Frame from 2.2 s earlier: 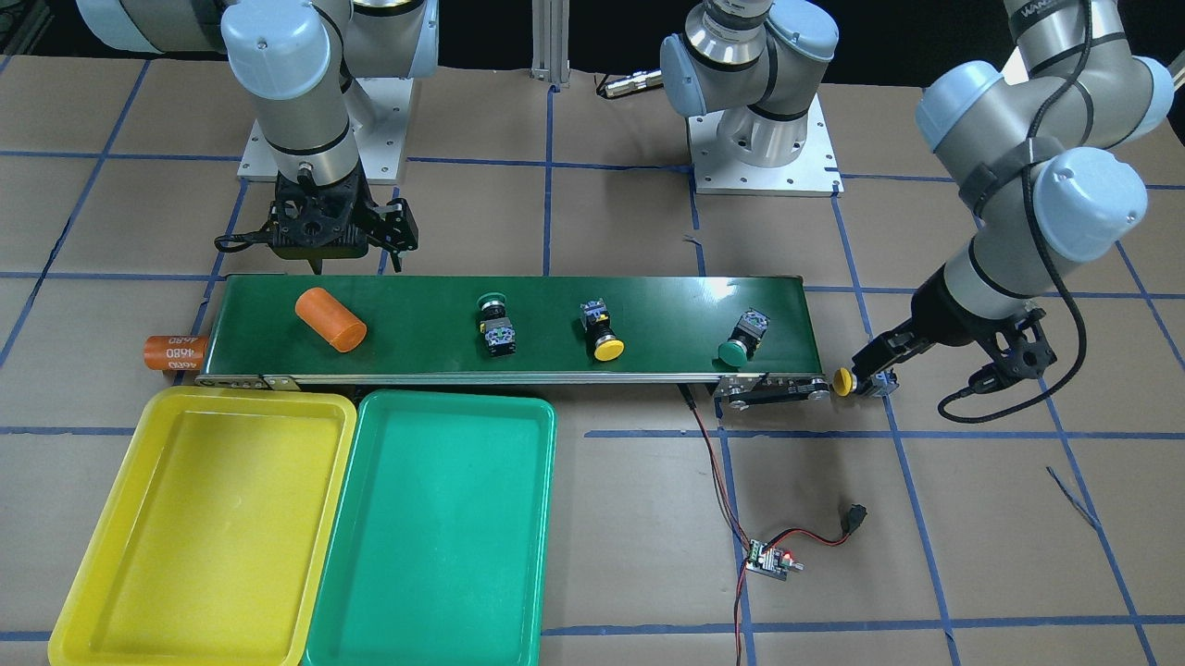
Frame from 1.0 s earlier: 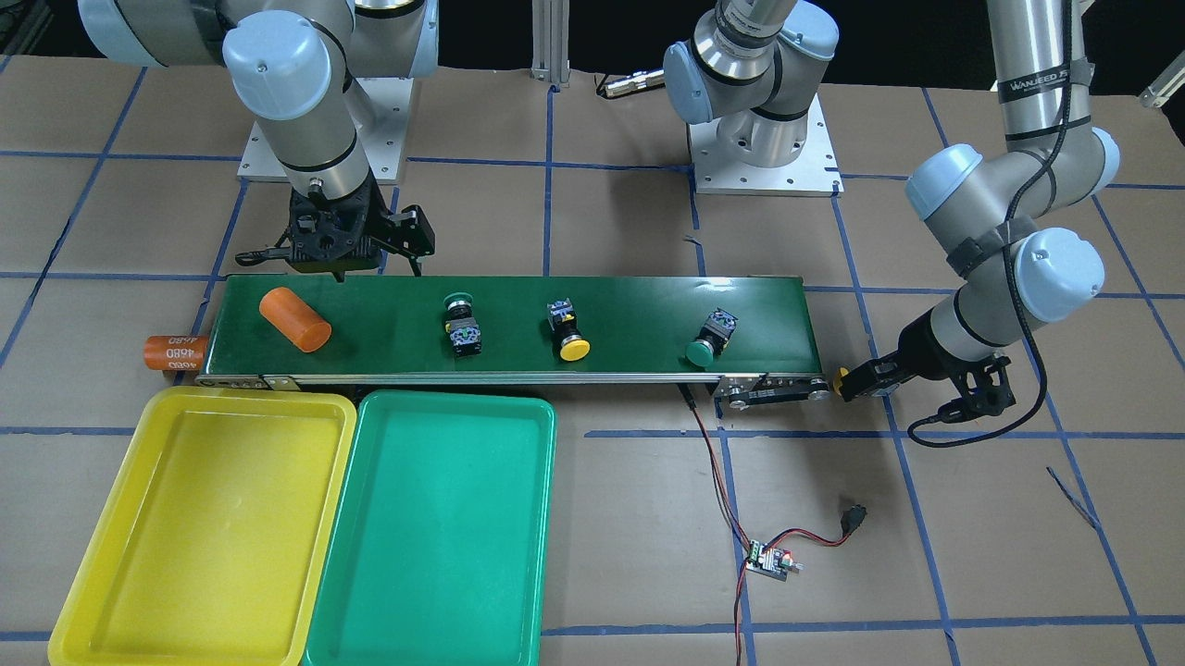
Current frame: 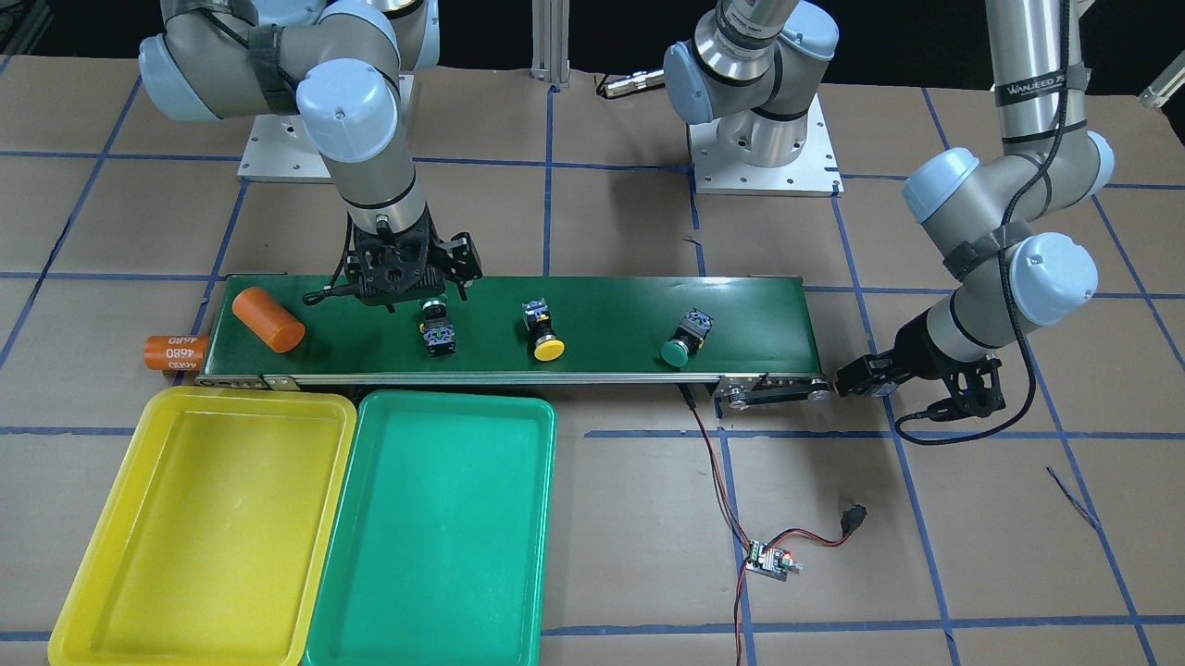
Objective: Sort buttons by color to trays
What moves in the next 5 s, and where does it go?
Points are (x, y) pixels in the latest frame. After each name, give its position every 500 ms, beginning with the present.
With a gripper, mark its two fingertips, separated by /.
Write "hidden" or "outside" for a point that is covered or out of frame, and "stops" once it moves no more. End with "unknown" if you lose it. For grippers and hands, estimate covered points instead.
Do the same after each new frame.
orange cylinder: (269, 318) (257, 318) (245, 318) (234, 318) (207, 309) (180, 300) (162, 288) (173, 270) (181, 257) stops
green push button: (437, 324) (428, 324) (420, 325) (411, 326) (416, 385) (420, 446) (424, 494) stops
yellow push button: (541, 331) (530, 331) (519, 331) (508, 331) (494, 331) (481, 331) (468, 331) (459, 331) (448, 331) (434, 332) (421, 333)
green push button: (687, 337) (676, 337) (665, 337) (654, 337) (641, 337) (627, 337) (615, 337) (606, 337) (596, 337) (582, 337) (568, 337)
yellow push button: (865, 381) (865, 381) (865, 381) (865, 381) (869, 383) (873, 385) (871, 386) (846, 381) (821, 374) (791, 362) (762, 351)
robot's left gripper: (892, 378)/(840, 390) (895, 377)/(843, 388) (906, 377)/(852, 389) (899, 377)/(846, 388) (894, 378)/(840, 386) (888, 381)/(839, 388) (905, 384)/(861, 394) (865, 364)/(830, 391) (784, 326)/(759, 361) (771, 320)/(751, 359) (782, 320)/(760, 367)
robot's right gripper: (460, 294)/(394, 305) (455, 300)/(401, 309) (439, 306)/(402, 311) (425, 312)/(397, 316) (425, 373)/(395, 378) (435, 455)/(397, 461) (444, 440)/(369, 451) (409, 375)/(330, 383) (424, 314)/(353, 320) (445, 306)/(380, 313) (442, 310)/(387, 317)

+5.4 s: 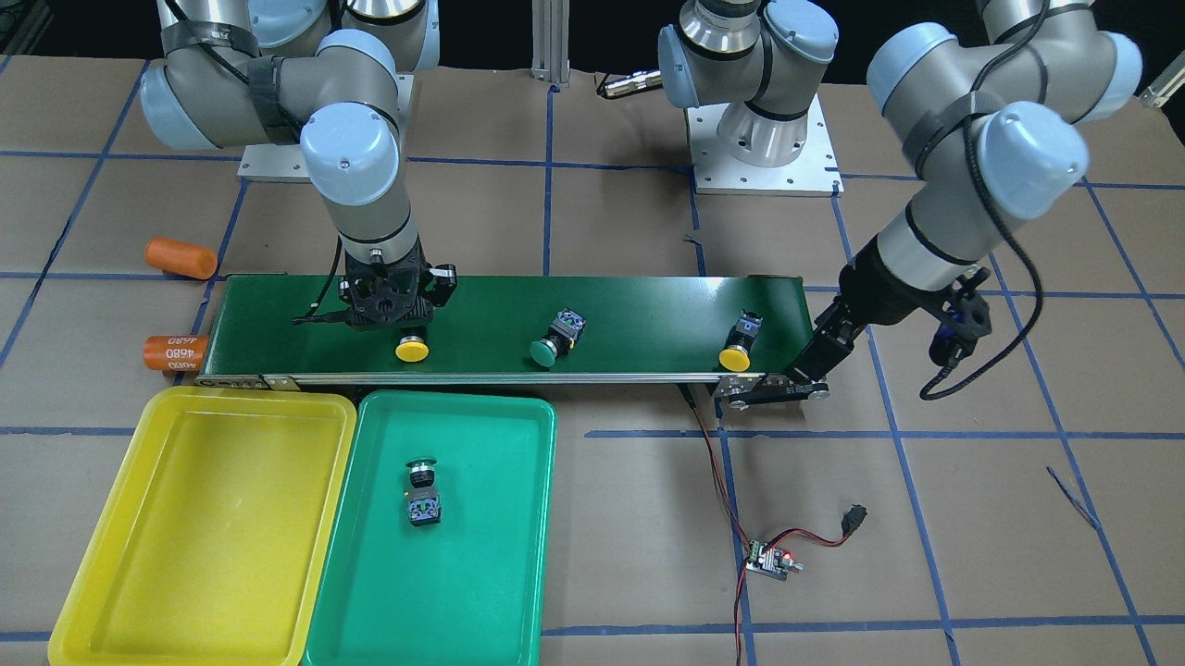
yellow push button: (411, 333) (348, 389) (294, 425) (245, 448) (204, 468) stops
green push button: (557, 337) (545, 337) (534, 337) (522, 338) (511, 339) (496, 339) (484, 339) (472, 339) (461, 339) (450, 339) (435, 339)
yellow push button: (741, 342) (728, 342) (717, 342) (706, 342) (694, 342) (681, 342) (669, 342) (657, 342) (647, 342) (637, 342) (622, 342)
robot's left gripper: (823, 329)/(793, 375) (909, 324)/(841, 349) (878, 305)/(791, 316) (841, 293)/(755, 299) (833, 282)/(749, 288) stops
robot's right gripper: (422, 317)/(398, 320) (379, 357)/(352, 358) (277, 443)/(248, 446) (216, 454)/(187, 458) (238, 428)/(171, 438) (305, 342)/(229, 358) (331, 291)/(261, 306) (344, 298)/(275, 313) (339, 314)/(268, 329) (333, 319)/(260, 327) (355, 318)/(282, 322)

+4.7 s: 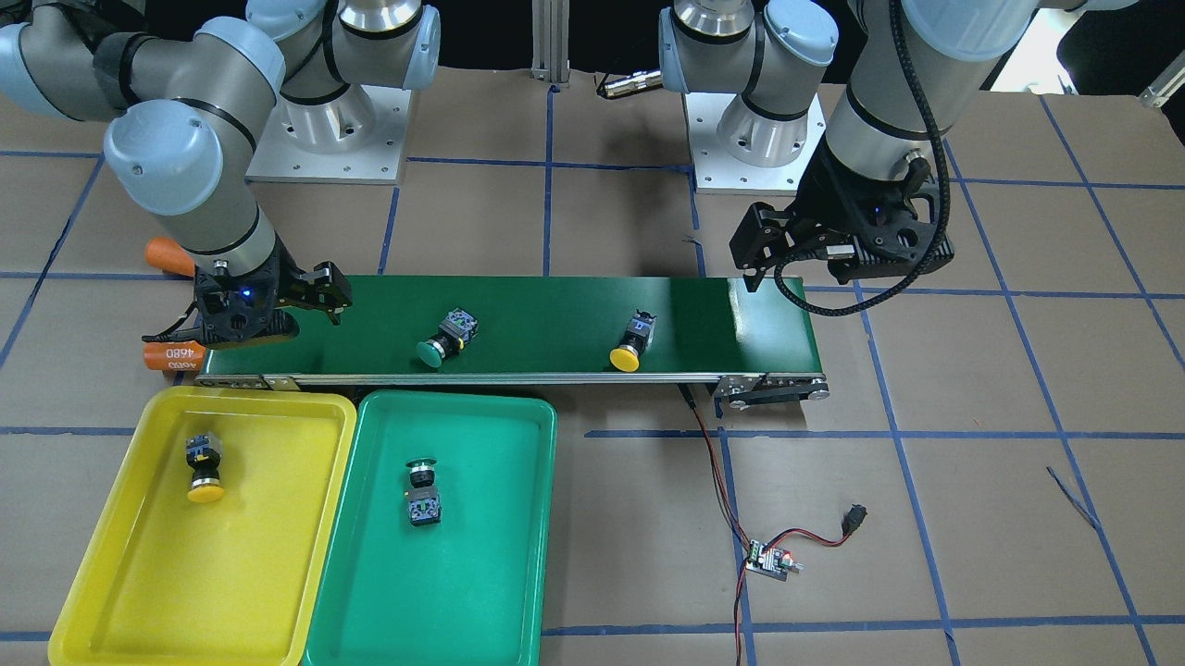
green push button: (446, 339) (429, 339) (413, 339) (397, 339) (381, 340) (365, 342) (352, 344) hidden hidden hidden (370, 496)
yellow push button: (633, 342) (616, 342) (600, 342) (586, 342) (573, 342) (560, 342) (547, 342) (533, 342) (521, 342) (508, 342) (496, 342)
robot's right gripper: (335, 319)/(261, 324) (375, 317)/(302, 321) (398, 322)/(327, 321) (400, 324)/(330, 322) (401, 334)/(331, 332) (399, 340)/(337, 339) (381, 349)/(350, 348) (388, 415)/(356, 416) (405, 468)/(362, 472) (412, 441)/(334, 448) (392, 351)/(314, 354)

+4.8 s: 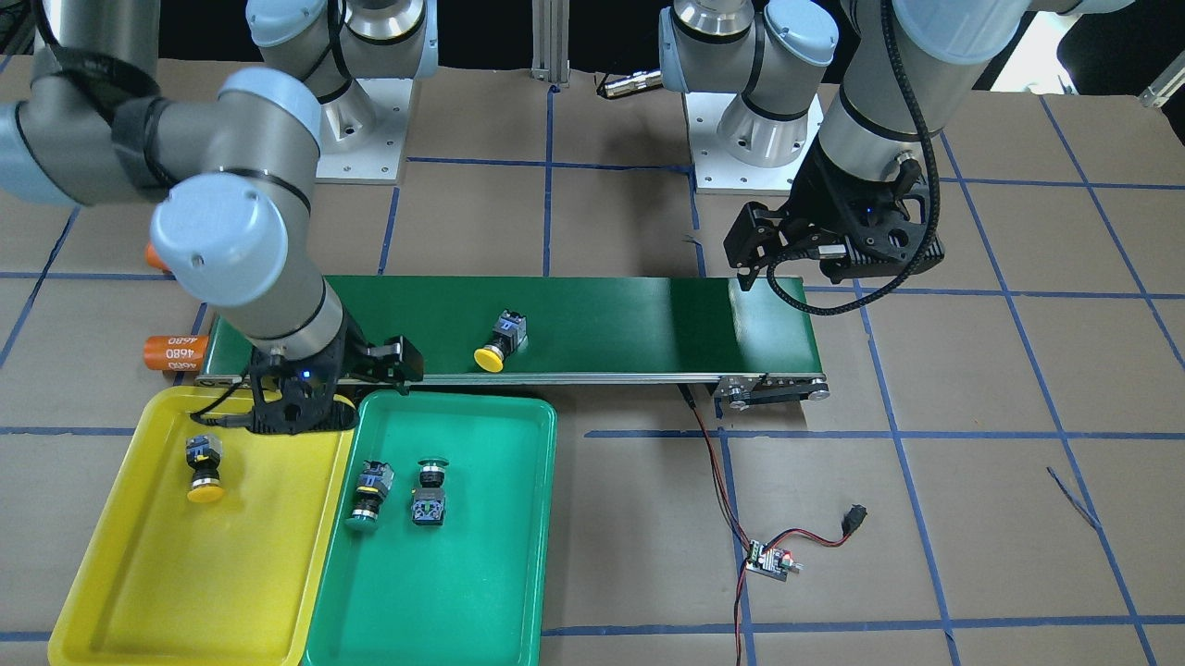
yellow push button: (500, 342) (489, 342) (478, 342) (462, 342) (449, 342) (437, 342) (425, 343) (412, 343) (400, 344) (386, 344) (373, 352)
robot's right gripper: (401, 385)/(322, 390) (389, 317)/(316, 319) (384, 304)/(315, 304) (381, 306)/(313, 305) (381, 310)/(313, 309) (382, 311)/(313, 310) (396, 313)/(327, 311) (413, 317)/(345, 316) (419, 322)/(351, 321) (414, 334)/(355, 333) (385, 348)/(361, 347)

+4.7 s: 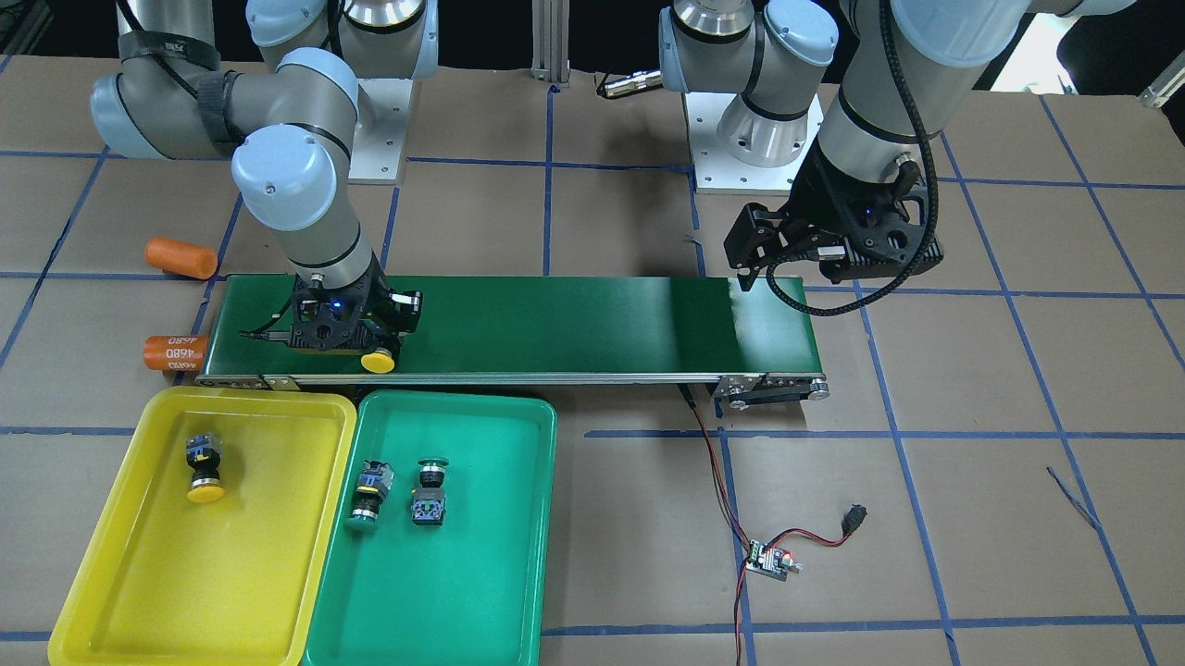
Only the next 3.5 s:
yellow push button: (381, 344) (368, 356) (308, 405) (243, 459) stops
robot's right gripper: (403, 338)/(362, 337) (375, 364)/(350, 363) (293, 442)/(266, 441) (283, 448)/(235, 446) (294, 379)/(206, 379) (341, 256)/(241, 259) (379, 226)/(283, 227) (378, 216)/(284, 217)

